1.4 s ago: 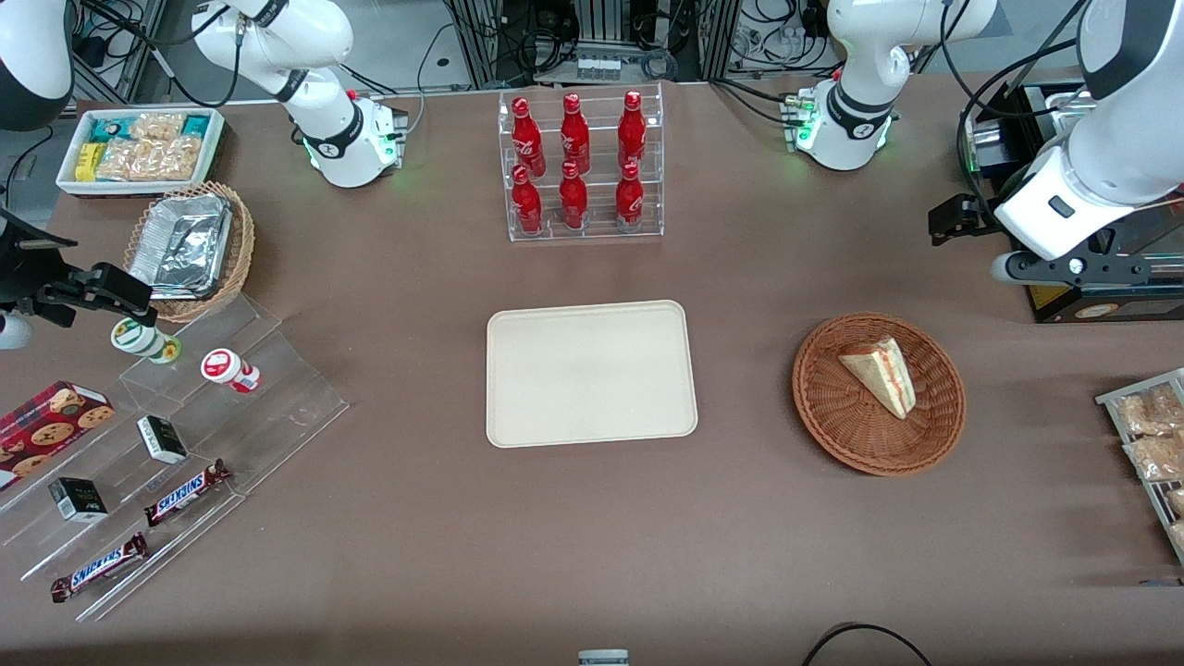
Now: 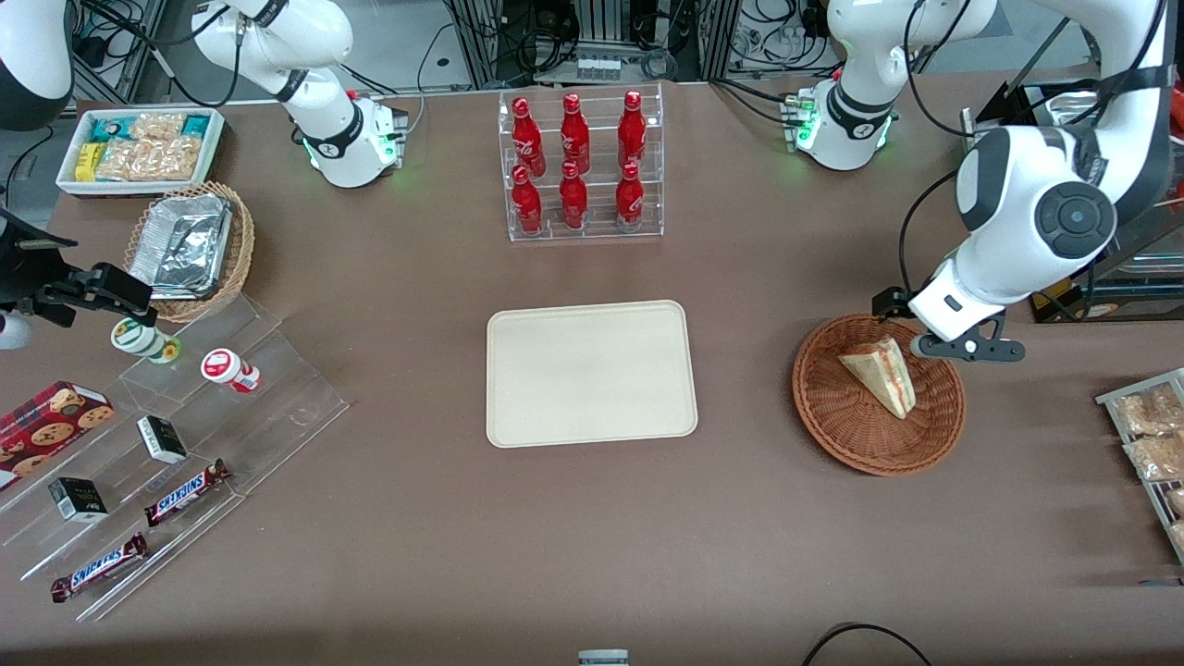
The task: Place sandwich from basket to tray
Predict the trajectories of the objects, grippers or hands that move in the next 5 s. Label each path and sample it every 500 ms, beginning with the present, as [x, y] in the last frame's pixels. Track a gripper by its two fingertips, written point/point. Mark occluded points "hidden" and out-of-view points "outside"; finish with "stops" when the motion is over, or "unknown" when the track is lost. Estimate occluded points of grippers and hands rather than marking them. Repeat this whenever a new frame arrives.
wrapped triangular sandwich: [882, 376] [882, 376] [883, 376] [883, 377] [884, 377] [884, 373] [883, 369] [840, 363] [761, 356] [681, 349] [649, 352]
gripper: [883, 319]/[941, 323] [882, 337]/[934, 320] [879, 369]/[910, 332] [874, 369]/[904, 332] [862, 372]/[891, 338] [870, 371]/[888, 348] [876, 359]/[885, 350] [857, 341]/[865, 338] [772, 323]/[781, 323] [683, 320]/[691, 319] [622, 330]/[630, 328]

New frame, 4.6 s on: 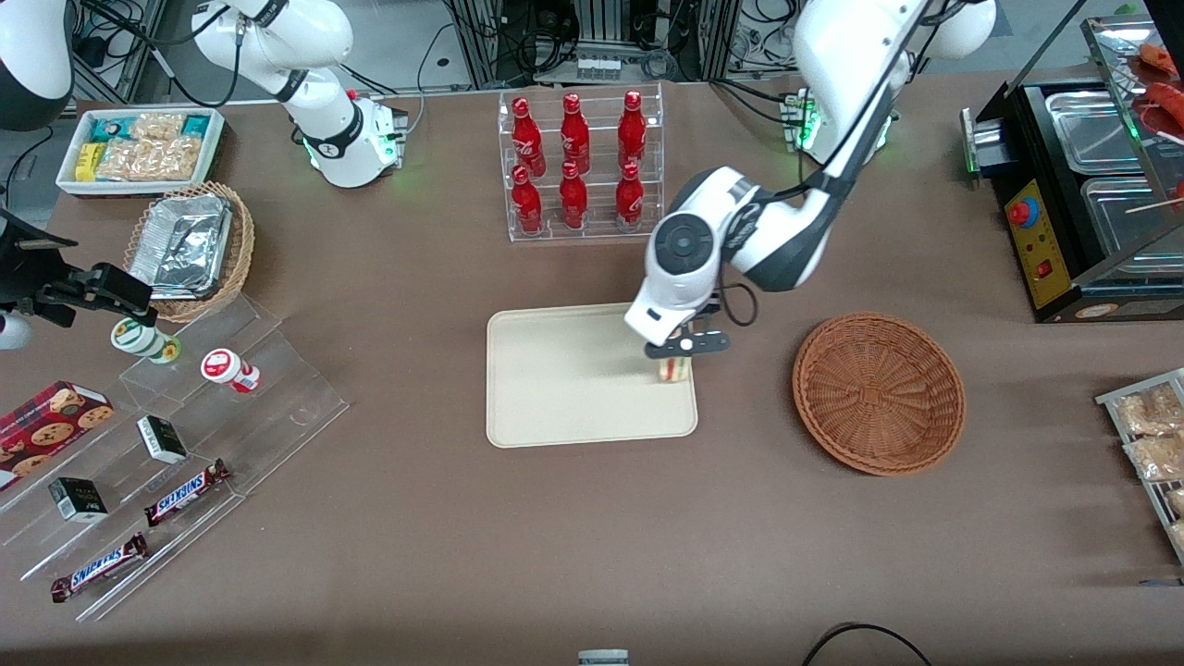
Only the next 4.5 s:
wrapped triangular sandwich: [672, 348] [646, 353] [620, 358] [599, 363] stops
gripper: [674, 321]/[682, 320] [618, 331]/[626, 329] [600, 342]/[608, 340] [594, 344]/[601, 342] [586, 350]/[611, 342] [572, 348]/[620, 331] [583, 324]/[637, 311] [657, 327]/[716, 319] [753, 320]/[817, 320] [855, 279]/[922, 287]

